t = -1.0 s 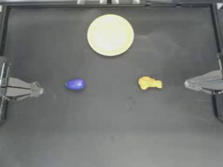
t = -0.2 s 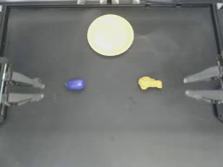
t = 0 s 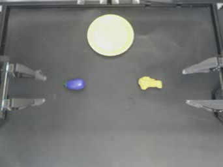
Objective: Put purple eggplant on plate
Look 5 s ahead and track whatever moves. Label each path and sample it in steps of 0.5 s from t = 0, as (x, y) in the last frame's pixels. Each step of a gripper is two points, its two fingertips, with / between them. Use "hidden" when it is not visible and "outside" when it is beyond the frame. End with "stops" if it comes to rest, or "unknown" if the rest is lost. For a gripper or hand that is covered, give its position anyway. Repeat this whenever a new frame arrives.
purple eggplant: (75, 84) (75, 84) (75, 84) (75, 84) (76, 84) (77, 83) (82, 78) (90, 63) (100, 45) (108, 29) (109, 31)
left gripper: (46, 79)/(45, 100) (56, 68)/(58, 90) (64, 67)/(68, 87) (72, 71)/(75, 90) (76, 75)/(78, 92) (78, 77)/(80, 90) (84, 73)/(85, 85) (92, 59)/(94, 70) (101, 40)/(103, 51) (109, 24)/(111, 35) (109, 26)/(112, 38)

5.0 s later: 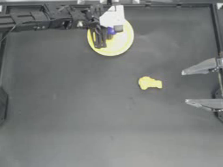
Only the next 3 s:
left gripper: (109, 26)/(111, 38) (109, 24)/(113, 41) (109, 16)/(114, 33) (102, 32)/(106, 52) (93, 47)/(96, 70) (81, 57)/(83, 80) (71, 61)/(73, 84)

